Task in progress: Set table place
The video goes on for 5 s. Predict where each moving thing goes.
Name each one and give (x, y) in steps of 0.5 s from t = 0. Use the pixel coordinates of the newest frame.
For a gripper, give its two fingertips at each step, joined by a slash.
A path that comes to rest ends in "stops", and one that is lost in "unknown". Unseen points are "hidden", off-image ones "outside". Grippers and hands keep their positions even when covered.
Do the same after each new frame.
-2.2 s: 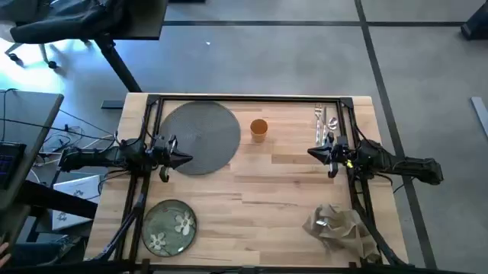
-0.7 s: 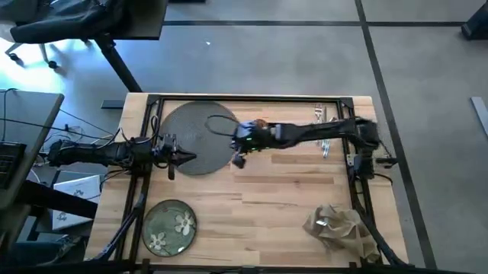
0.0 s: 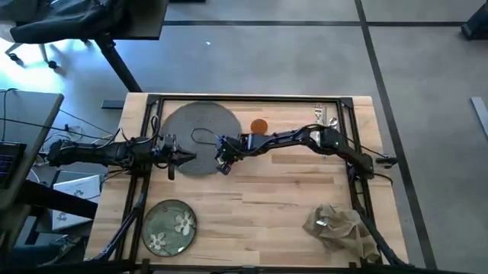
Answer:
round gray placemat: (200, 138) (220, 166) (241, 180) stops
orange cup: (259, 130) (262, 129) (265, 128) (265, 128) (265, 128) hidden hidden hidden hidden hidden (295, 130)
left gripper: (197, 157)/(197, 155) (197, 158)/(197, 156) (197, 158)/(197, 156) (197, 157)/(197, 155) (197, 156)/(197, 155) (197, 156)/(197, 154) (197, 155)/(197, 153) (197, 156)/(197, 155) (197, 155)/(197, 154) (199, 155)/(199, 154) (208, 169)/(208, 167)
right gripper: (217, 158)/(217, 156) (236, 185)/(236, 183) (257, 199)/(256, 197) (260, 156)/(266, 151) (260, 137)/(271, 131) (265, 135)/(276, 131) (272, 133)/(284, 131) (287, 138)/(298, 136) (288, 132)/(300, 130) (287, 134)/(303, 133) (279, 169)/(281, 162)

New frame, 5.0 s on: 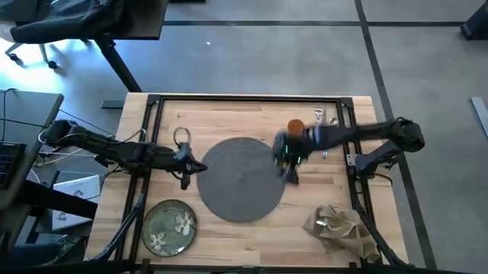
beige cloth napkin: (342, 230) (342, 230) (342, 230) (342, 230) (342, 230) (331, 226) (305, 215) (282, 204) (276, 192) (268, 185) (268, 185)
left gripper: (208, 169)/(208, 167) (210, 185)/(210, 183) (214, 192)/(214, 190) (216, 199)/(216, 197) (217, 204)/(217, 202) (221, 202)/(221, 200) (230, 197)/(230, 195) (238, 194)/(238, 189) (244, 194)/(243, 182) (255, 191)/(254, 178) (260, 184)/(255, 171)
right gripper: (279, 169)/(281, 162) (274, 196)/(274, 192) (283, 201)/(283, 196) (300, 213)/(302, 205) (318, 225)/(323, 216) (313, 218)/(316, 213) (298, 204)/(300, 201) (282, 189)/(283, 186) (266, 167)/(267, 164) (257, 154)/(258, 151) (257, 154)/(258, 151)

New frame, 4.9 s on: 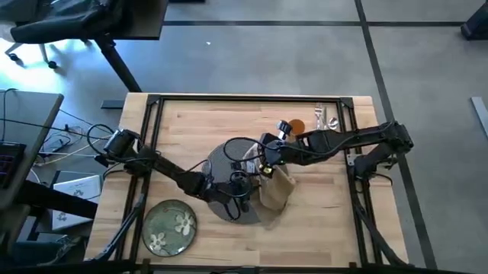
left gripper: (261, 186)/(255, 173) (258, 179)/(252, 166) (258, 173)/(253, 163) (258, 167)/(254, 161) (257, 163)/(253, 160) (249, 168)/(241, 162) (246, 169)/(238, 161) (246, 170)/(237, 162) (246, 171)/(236, 163) (245, 170)/(235, 163) (243, 167)/(234, 162)

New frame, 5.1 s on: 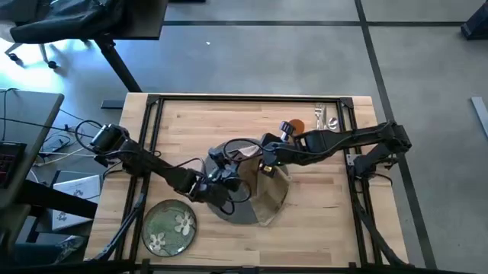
beige cloth napkin: (264, 185) (263, 186) (262, 186) (259, 185) (255, 184) (253, 183) (254, 183) (253, 182) (252, 181) (250, 174) (245, 154)
left gripper: (243, 167)/(234, 161) (238, 165)/(234, 162) (233, 164)/(231, 162) (225, 166)/(222, 164) (215, 168)/(213, 167) (213, 169)/(211, 167) (213, 169)/(211, 167) (213, 168)/(211, 166) (213, 166)/(211, 165) (212, 154)/(210, 152) (202, 123)/(201, 121)
right gripper: (258, 155)/(259, 151) (258, 156)/(259, 153) (258, 157)/(259, 154) (260, 159)/(261, 153) (262, 163)/(264, 153) (274, 177)/(278, 164) (277, 169)/(281, 159) (278, 164)/(281, 156) (279, 158)/(280, 154) (288, 146)/(288, 143) (302, 126)/(302, 122)

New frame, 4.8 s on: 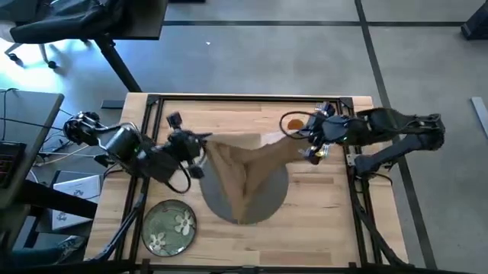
beige cloth napkin: (249, 164) (240, 138) (226, 144) (213, 150) (211, 150) (209, 150) (209, 150) (213, 149) (225, 142) (237, 130) (241, 121)
left gripper: (210, 136)/(210, 134) (190, 103)/(189, 100) (196, 112)/(197, 108) (202, 120)/(204, 116) (204, 120)/(206, 116) (204, 120)/(206, 116) (204, 120)/(206, 116) (204, 119)/(206, 116) (202, 111)/(204, 107) (201, 91)/(204, 87) (193, 84)/(194, 81)
right gripper: (301, 133)/(301, 130) (303, 116)/(303, 110) (286, 136)/(286, 129) (268, 156)/(269, 148) (246, 167)/(248, 156) (232, 174)/(234, 162) (231, 169)/(233, 160) (244, 153)/(245, 150) (278, 126)/(278, 123) (300, 104)/(301, 101) (311, 91)/(312, 88)

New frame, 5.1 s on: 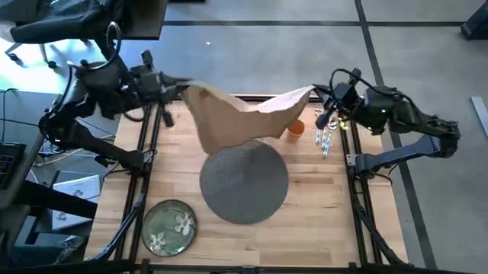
round gray placemat: (244, 181) (244, 181) (244, 183) (244, 188) (244, 193) stops
beige cloth napkin: (242, 119) (249, 148) (246, 181) (245, 189) (245, 197) (244, 196) (242, 186) (242, 183) stops
left gripper: (191, 84)/(192, 80) (197, 148)/(197, 145) (201, 207)/(201, 205) (201, 217)/(202, 215) (201, 227)/(202, 225) (199, 215)/(199, 213) (194, 183)/(193, 181) (193, 171)/(191, 169) (194, 171)/(190, 167) (198, 172)/(189, 164) (202, 171)/(194, 163)
right gripper: (313, 88)/(313, 85) (310, 143)/(310, 140) (300, 204)/(300, 201) (299, 213)/(299, 210) (297, 222)/(297, 219) (294, 212)/(294, 209) (288, 181)/(289, 178) (283, 162)/(284, 159) (281, 159)/(285, 154) stops

